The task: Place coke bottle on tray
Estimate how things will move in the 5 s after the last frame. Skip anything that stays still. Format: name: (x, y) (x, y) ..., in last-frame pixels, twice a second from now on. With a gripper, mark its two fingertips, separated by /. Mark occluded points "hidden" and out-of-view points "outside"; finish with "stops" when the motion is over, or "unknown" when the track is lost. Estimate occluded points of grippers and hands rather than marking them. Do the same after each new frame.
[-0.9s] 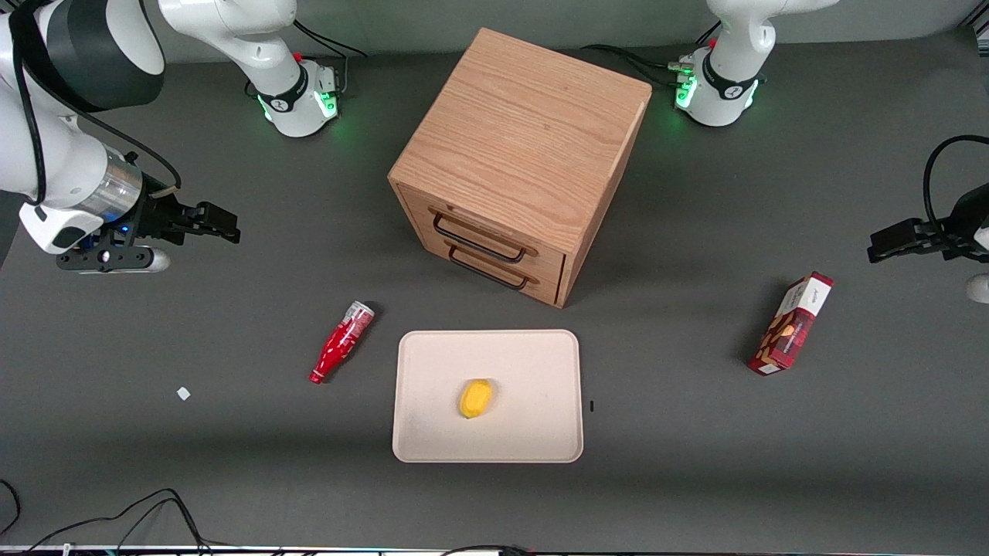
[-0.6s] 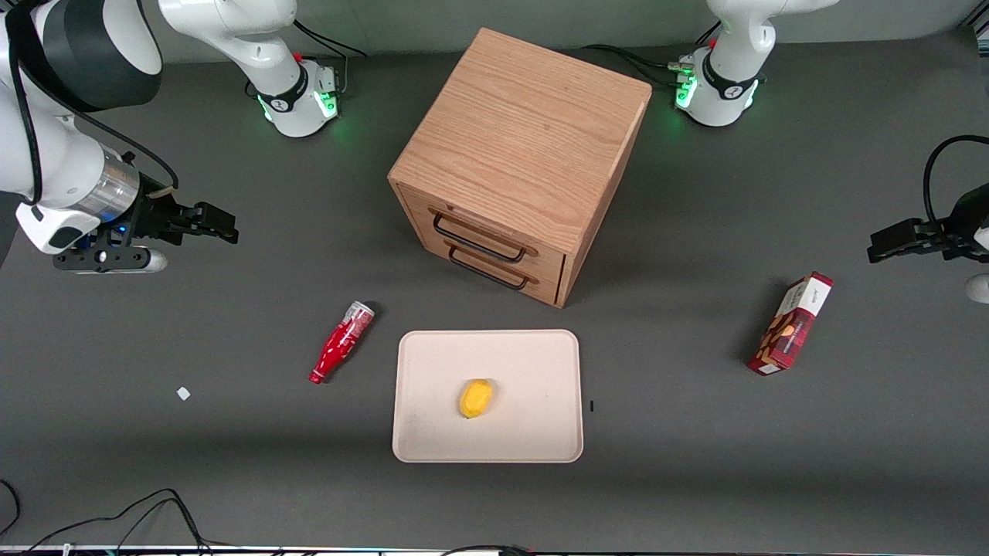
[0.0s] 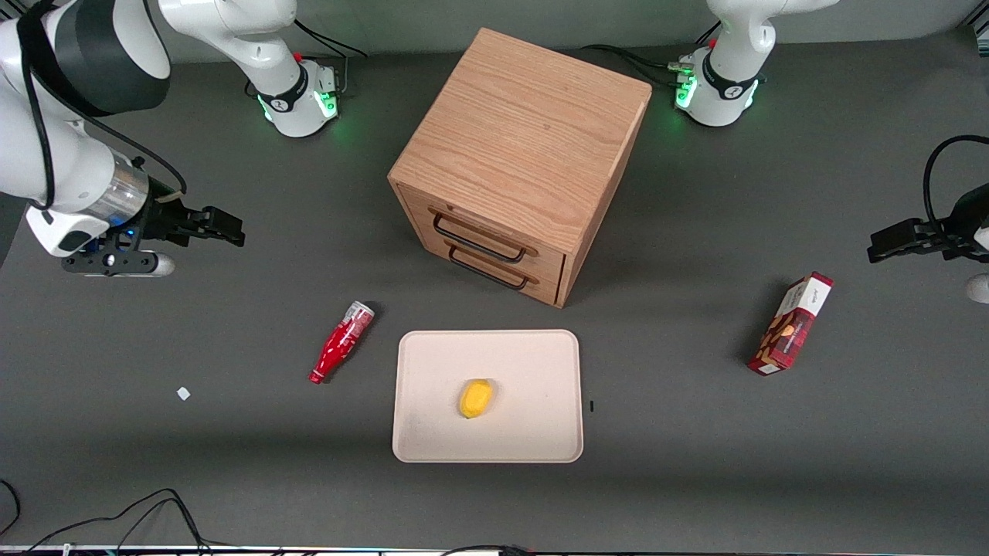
red coke bottle: (343, 340) (343, 340) (343, 340) (343, 340) (343, 340) (343, 340) (338, 340) (296, 331) (247, 319) (246, 332) (349, 374)
gripper: (191, 241)/(242, 242) (252, 282)/(295, 295) (295, 303)/(331, 322) (313, 315)/(345, 336) (323, 320)/(353, 341) (327, 323)/(356, 342) (335, 329)/(352, 341) (303, 326)/(322, 339) (245, 305)/(268, 319) (242, 317)/(266, 331) (342, 362)/(368, 370)

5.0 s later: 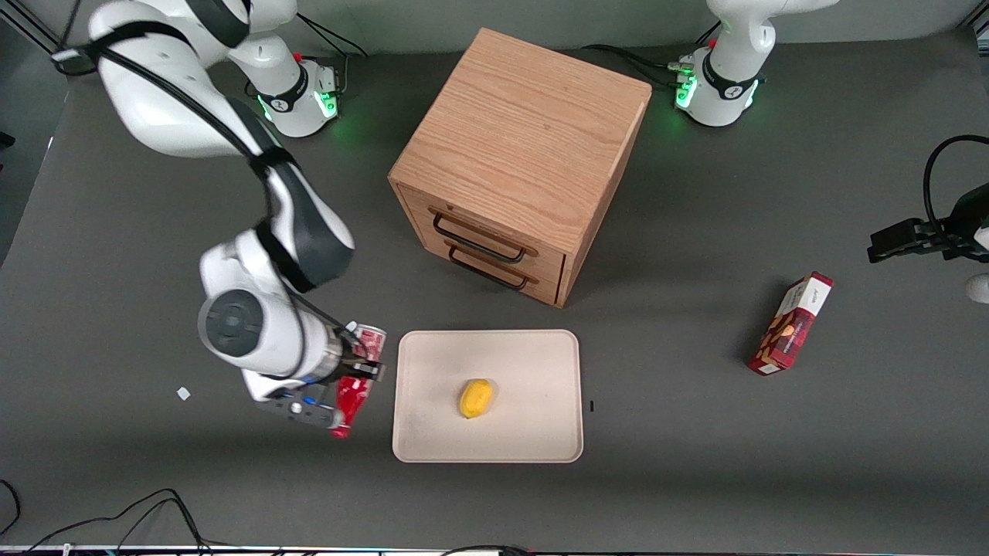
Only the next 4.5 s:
red coke bottle: (357, 377) (392, 396) (406, 400) (412, 403) (420, 402) stops
gripper: (348, 366)/(374, 373) (383, 387)/(408, 388) (399, 390)/(422, 390) (399, 393)/(425, 393) (387, 397)/(428, 397) (387, 397)/(428, 397) (360, 390)/(404, 391) (284, 339)/(334, 344) (209, 275)/(262, 277) (176, 246)/(230, 244)

